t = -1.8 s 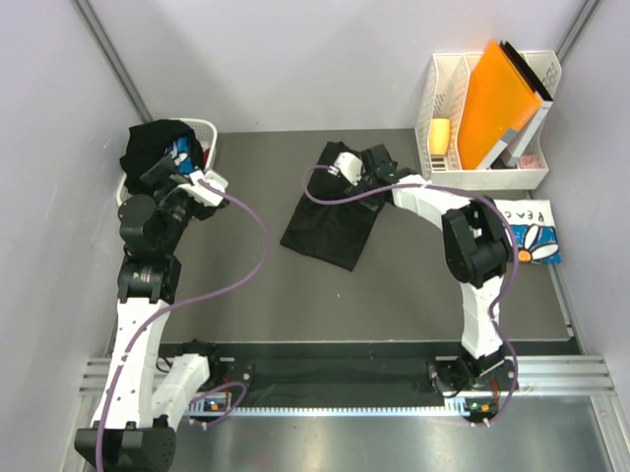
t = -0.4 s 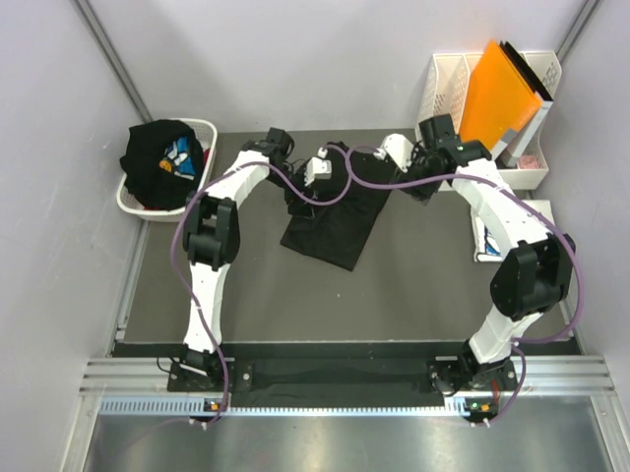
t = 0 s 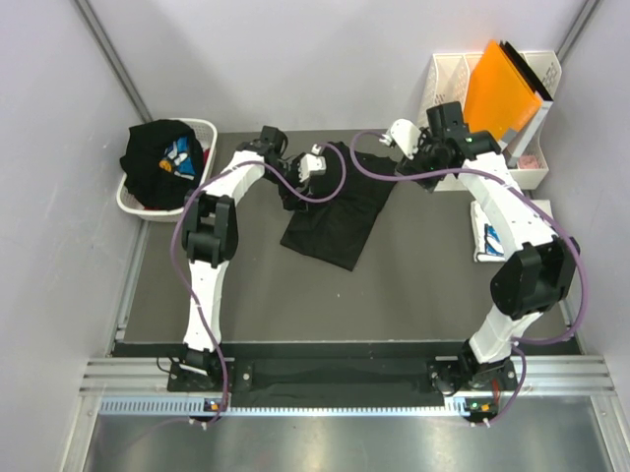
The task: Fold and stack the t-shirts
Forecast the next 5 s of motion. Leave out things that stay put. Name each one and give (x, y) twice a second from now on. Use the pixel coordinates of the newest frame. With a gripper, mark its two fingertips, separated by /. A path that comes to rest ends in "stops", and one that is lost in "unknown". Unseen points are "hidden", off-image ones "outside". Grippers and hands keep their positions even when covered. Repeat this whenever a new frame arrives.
robot's left gripper: (305, 188)/(308, 210) (307, 192)/(308, 204) (307, 198)/(307, 198) (312, 188)/(312, 188) (318, 180)/(318, 180) (312, 172)/(312, 180) (300, 149)/(309, 176) (273, 130)/(288, 159) (279, 133)/(292, 162) (259, 134)/(277, 163) (256, 134)/(272, 164)
robot's right gripper: (422, 183)/(435, 163) (424, 181)/(435, 163) (424, 176)/(435, 158) (423, 176)/(434, 159) (423, 178)/(434, 161) (424, 178)/(435, 160) (419, 187)/(438, 157) (404, 189)/(423, 162) (391, 198)/(407, 175) (368, 196)/(380, 185) (359, 197)/(368, 186)

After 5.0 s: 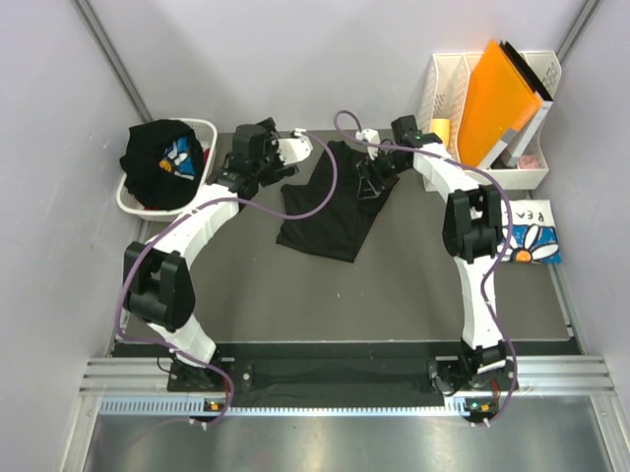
robot's left gripper: (256, 134)/(272, 164) (262, 136)/(277, 166) (264, 135)/(278, 165) (266, 136)/(279, 167) (268, 137)/(281, 167) (269, 135)/(282, 166) (271, 137)/(283, 167) (271, 137)/(284, 167) (273, 136)/(285, 167) stops
robot's right gripper: (358, 198)/(367, 187) (355, 198)/(363, 188) (349, 199)/(356, 192) (354, 195)/(354, 194) (354, 196)/(359, 191) (354, 190)/(358, 186) (353, 191)/(360, 184) (353, 192)/(360, 185) (356, 190)/(356, 190) (359, 187)/(360, 187) (367, 190)/(367, 190)

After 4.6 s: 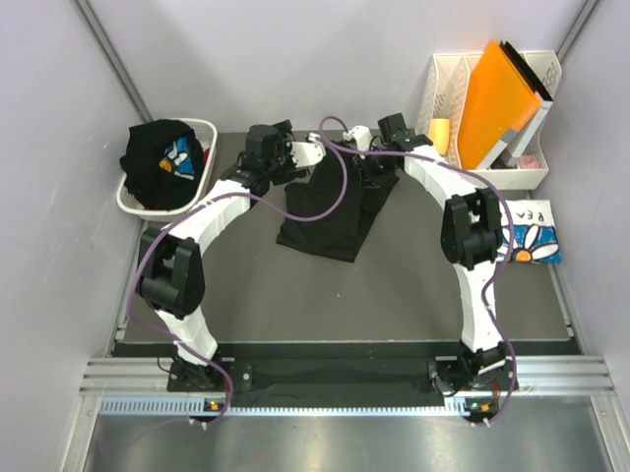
robot's left gripper: (274, 133)/(287, 164) (276, 132)/(288, 163) (276, 131)/(289, 161) (276, 129)/(290, 160) (284, 144)/(298, 171) (292, 162)/(302, 183) (278, 159)/(287, 181) (289, 174)/(295, 195) (292, 174)/(297, 195) (297, 182)/(299, 193) (302, 189)/(302, 189)
robot's right gripper: (361, 186)/(362, 186) (370, 194)/(370, 194) (380, 189)/(381, 188) (382, 188)/(388, 183) (384, 192)/(394, 182) (404, 195)/(414, 184) (410, 196)/(420, 185) (413, 192)/(422, 181) stops

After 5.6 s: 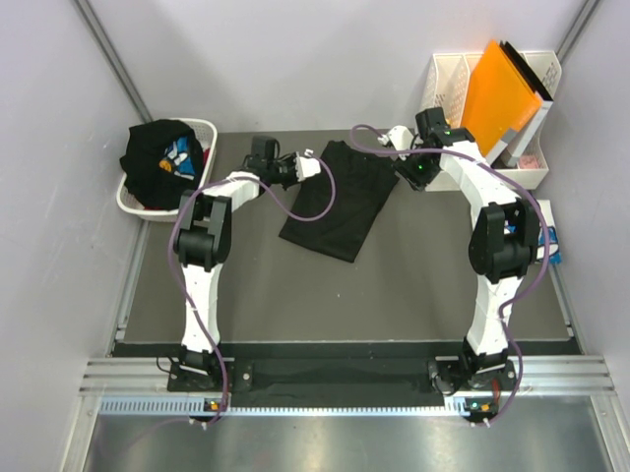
robot's left gripper: (309, 174)/(309, 174) (312, 177)/(312, 177) (313, 163)/(319, 189) (304, 154)/(313, 180) (288, 140)/(301, 164) (293, 144)/(305, 169) (286, 149)/(296, 174) (279, 149)/(288, 176) (285, 145)/(294, 172) (266, 149)/(280, 173) (297, 142)/(305, 164)
robot's right gripper: (415, 188)/(423, 179) (416, 188)/(423, 179) (416, 187)/(424, 177) (416, 186)/(424, 177) (416, 186)/(424, 177) (416, 187)/(424, 177) (416, 189)/(424, 179) (415, 190)/(424, 180) (415, 190)/(422, 181) (395, 171)/(400, 165) (392, 183)/(397, 177)

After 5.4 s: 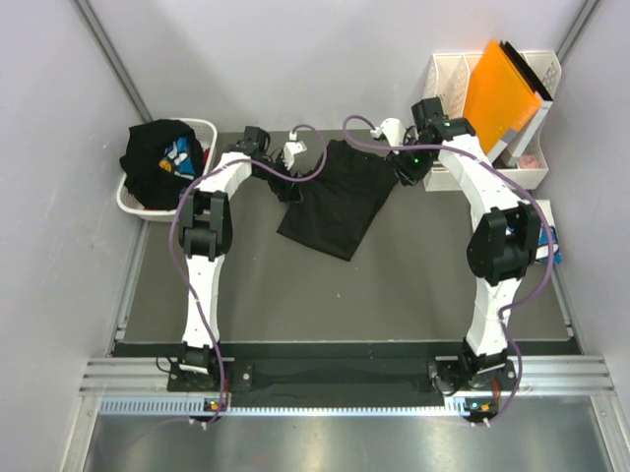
robot's left gripper: (295, 185)/(303, 200) (299, 179)/(306, 193) (302, 181)/(306, 190) (307, 183)/(307, 183) (313, 194)/(313, 194) (322, 180)/(322, 180) (323, 176)/(323, 176) (324, 168)/(324, 168) (323, 172)/(323, 172) (329, 177)/(329, 177) (322, 166)/(323, 189)

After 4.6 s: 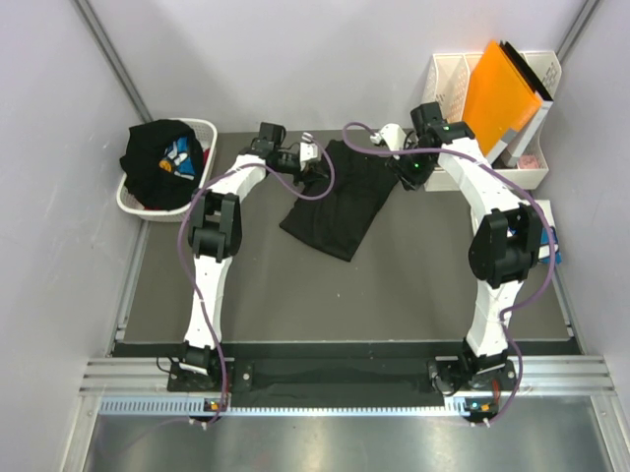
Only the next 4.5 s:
black t-shirt: (341, 199) (341, 199) (340, 198) (340, 198) (340, 198) (340, 198) (340, 198) (340, 198) (345, 206) (350, 218)
robot's left gripper: (329, 177)/(329, 177) (320, 168)/(322, 192) (299, 143)/(308, 168) (262, 128)/(277, 151) (212, 109)/(235, 130) (202, 103)/(226, 123) (203, 102)/(227, 122) (200, 97)/(225, 118) (198, 97)/(223, 118) (198, 86)/(224, 107)
robot's right gripper: (406, 188)/(412, 181) (405, 189)/(411, 180) (400, 191)/(407, 181) (377, 200)/(382, 189) (338, 231)/(341, 219) (318, 247)/(321, 234) (318, 252)/(321, 240) (320, 243)/(320, 243) (334, 254)/(334, 254) (360, 275)/(360, 275)

